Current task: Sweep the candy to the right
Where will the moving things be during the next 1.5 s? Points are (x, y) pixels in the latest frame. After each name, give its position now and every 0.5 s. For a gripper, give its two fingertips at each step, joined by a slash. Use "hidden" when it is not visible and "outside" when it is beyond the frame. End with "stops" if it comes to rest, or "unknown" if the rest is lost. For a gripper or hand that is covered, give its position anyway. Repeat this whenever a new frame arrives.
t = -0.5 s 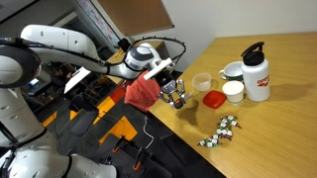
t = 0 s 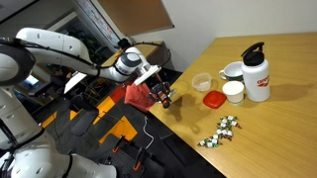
metal spatula with black and orange handle: (168, 99) (173, 102) (177, 104) (178, 105)
gripper: (171, 102)/(166, 105) (172, 104)/(168, 107) (177, 104)/(171, 107) (178, 98)/(167, 104)

